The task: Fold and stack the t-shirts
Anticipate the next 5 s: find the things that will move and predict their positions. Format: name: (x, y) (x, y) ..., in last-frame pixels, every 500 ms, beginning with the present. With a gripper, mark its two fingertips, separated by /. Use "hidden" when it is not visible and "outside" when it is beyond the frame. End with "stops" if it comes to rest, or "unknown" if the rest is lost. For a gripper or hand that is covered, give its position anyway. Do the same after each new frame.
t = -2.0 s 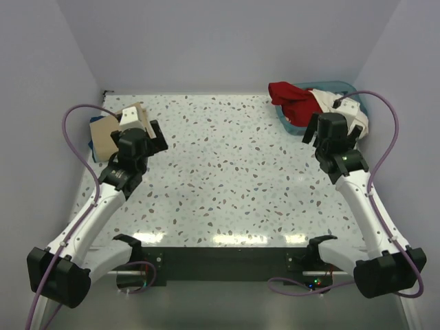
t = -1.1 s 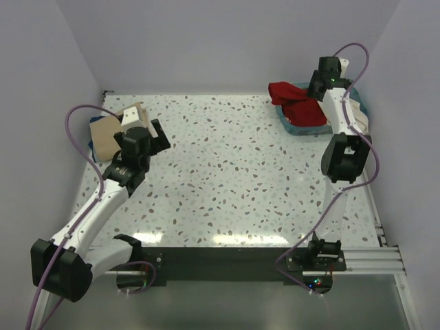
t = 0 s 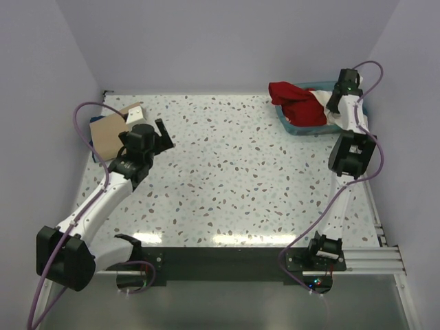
cream t-shirt: (340, 111) (343, 106) (343, 98) (339, 81) (335, 69) (301, 59) (231, 124) (216, 159) (215, 163) stops
red t-shirt: (298, 104) (302, 104) (304, 103) (304, 111) (304, 112) stops
pink t-shirt: hidden hidden hidden (322, 103) (322, 103) (329, 106) stops
robot's left gripper: (143, 144)/(166, 135) (142, 142)/(165, 134) (143, 141)/(166, 133) (144, 141)/(167, 133) (144, 141)/(167, 133) (140, 140)/(164, 132) (134, 141)/(158, 132) (155, 164)/(177, 159) (164, 183)/(183, 179) (175, 176)/(183, 174) (178, 166)/(178, 166)
robot's right gripper: (334, 110)/(335, 110) (352, 75)/(352, 75) (353, 53)/(353, 54) (370, 19)/(370, 19) outside outside (249, 34)/(250, 34) (239, 155)/(255, 154) (240, 152)/(256, 151) (242, 139)/(254, 140) (249, 137)/(249, 137)

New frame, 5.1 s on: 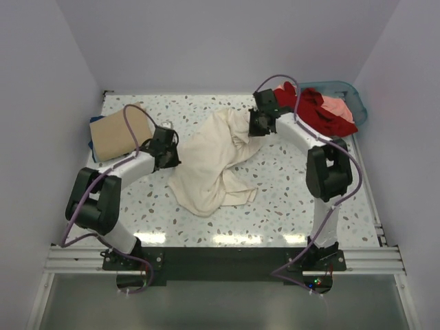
cream t-shirt: (214, 162) (209, 149) (203, 134) (225, 143) (234, 142) (242, 141) (243, 141) (243, 141) (243, 141) (243, 141) (242, 133)
robot's left gripper: (176, 162)/(176, 162) (142, 120)/(142, 120) (101, 100)/(101, 100) (178, 71)/(180, 71) (169, 121)/(186, 121) (154, 159)/(166, 156) (159, 168)/(168, 167) (167, 167)/(167, 167) (168, 165)/(168, 165) (168, 164)/(168, 164) (163, 134)/(163, 134)
robot's right gripper: (251, 134)/(251, 134) (285, 112)/(285, 112) (324, 120)/(324, 120) (321, 136)/(321, 136) (300, 133)/(317, 140) (292, 160)/(307, 168) (291, 177)/(305, 187) (299, 188)/(313, 200) (302, 198)/(311, 206) (303, 200)/(303, 200) (312, 158)/(312, 158)

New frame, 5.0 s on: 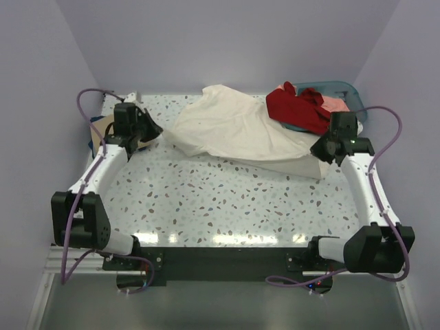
cream t-shirt: (242, 132) (247, 108) (210, 113) (226, 136) (233, 70) (215, 114) (229, 162) (235, 170) (241, 172) (239, 168) (236, 156)
robot's left gripper: (161, 129)/(161, 129) (120, 55)/(120, 55) (81, 12)/(81, 12) (141, 30)/(141, 30) (91, 12)/(91, 12) (32, 31)/(32, 31) (156, 58)/(166, 54) (181, 115)/(196, 110) (179, 165)/(195, 160) (180, 157)/(196, 152) (180, 136)/(195, 134)
robot's right gripper: (314, 151)/(314, 152) (349, 91)/(349, 91) (370, 47)/(371, 47) (324, 59)/(324, 59) (364, 49)/(364, 49) (403, 57)/(403, 57) (325, 90)/(329, 93) (308, 97)/(327, 108) (275, 155)/(294, 163) (271, 168)/(288, 176) (268, 157)/(285, 165)

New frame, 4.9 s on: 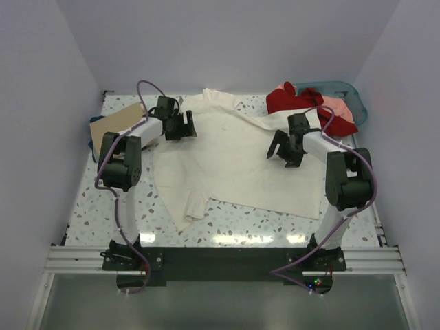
robot's left gripper: (180, 138)/(196, 135) (181, 124)/(197, 124) (176, 121)/(194, 120) (162, 179)/(175, 177) (168, 207)/(177, 205) (172, 214)/(181, 212) (175, 213)/(175, 213) (161, 209)/(161, 209) (153, 205)/(153, 205) stops
robot's right gripper: (268, 158)/(285, 166) (267, 152)/(284, 159) (268, 146)/(286, 152) (267, 149)/(284, 156) (267, 155)/(285, 162) (268, 158)/(285, 165) (270, 166)/(287, 174) (300, 183)/(315, 193) (309, 205)/(317, 210) (308, 215)/(314, 219) (306, 216)/(309, 218)

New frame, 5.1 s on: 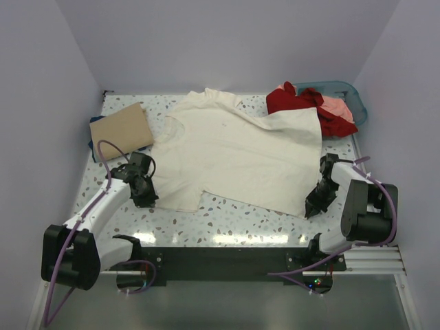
cream t-shirt: (236, 153) (235, 153) (232, 158) (231, 160) (233, 155) (235, 149) (236, 146) stops
robot's left gripper: (153, 206)/(153, 206) (151, 201)/(151, 201) (145, 212)/(145, 212) (147, 204)/(147, 204) (162, 164)/(162, 164) (173, 130)/(173, 130) (174, 125)/(174, 125) (173, 122)/(184, 121) (167, 145)/(185, 142) (160, 155)/(178, 152) (156, 164)/(175, 160)
robot's right gripper: (306, 217)/(307, 217) (301, 211)/(301, 211) (308, 221)/(308, 221) (306, 223)/(306, 223) (305, 204)/(305, 204) (309, 184)/(309, 184) (314, 178)/(314, 178) (313, 169)/(318, 173) (297, 167)/(311, 176) (287, 181)/(301, 190) (289, 185)/(303, 192)

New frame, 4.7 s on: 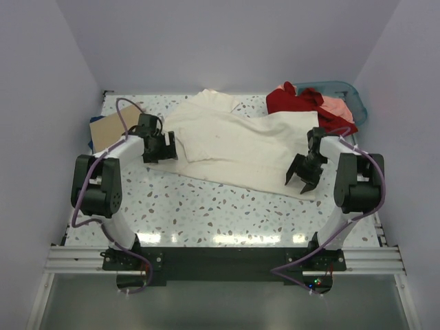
cream t-shirt: (236, 146) (237, 145) (237, 145) (237, 146) (237, 154) (235, 164) (234, 168) stops
robot's left gripper: (158, 161)/(177, 158) (157, 162)/(175, 159) (163, 155)/(180, 151) (170, 163)/(187, 157) (163, 178)/(180, 169) (155, 194)/(172, 182) (164, 178)/(180, 170) (177, 179)/(187, 176) (181, 180)/(188, 178) (185, 179)/(185, 179) (193, 173)/(193, 173)
robot's right gripper: (287, 184)/(301, 192) (291, 184)/(306, 191) (291, 175)/(306, 181) (286, 180)/(301, 187) (284, 190)/(299, 198) (281, 205)/(296, 213) (281, 191)/(296, 200) stops

